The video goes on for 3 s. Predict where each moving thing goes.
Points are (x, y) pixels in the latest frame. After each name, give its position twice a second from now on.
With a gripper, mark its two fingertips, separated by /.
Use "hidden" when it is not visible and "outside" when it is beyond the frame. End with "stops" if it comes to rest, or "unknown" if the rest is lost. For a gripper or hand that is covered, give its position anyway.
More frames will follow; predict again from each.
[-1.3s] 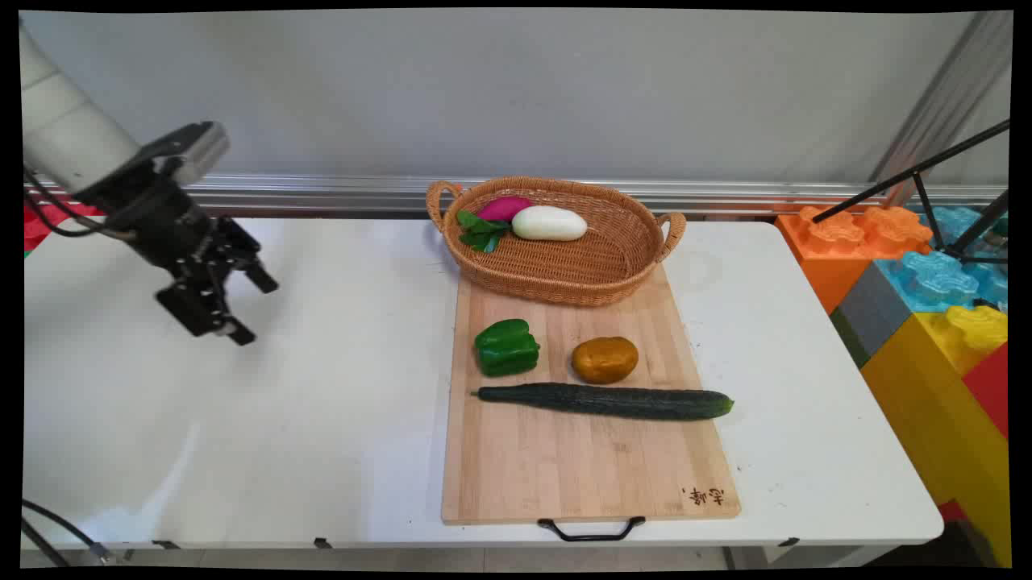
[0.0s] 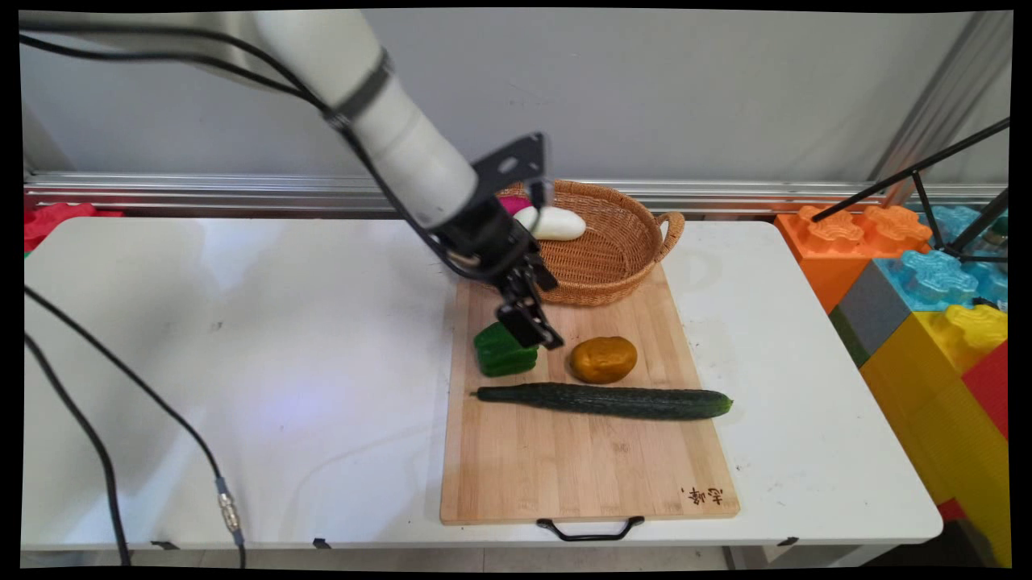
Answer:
brown potato: (605, 359) (605, 359) (606, 357) (615, 343) (639, 284) (635, 231) (597, 219)
black robot gripper: (556, 345)/(552, 287) (589, 370)/(585, 312) (603, 369)/(597, 327) (619, 356)/(612, 323) (646, 296)/(635, 266) (645, 241)/(632, 216) (607, 226)/(595, 204)

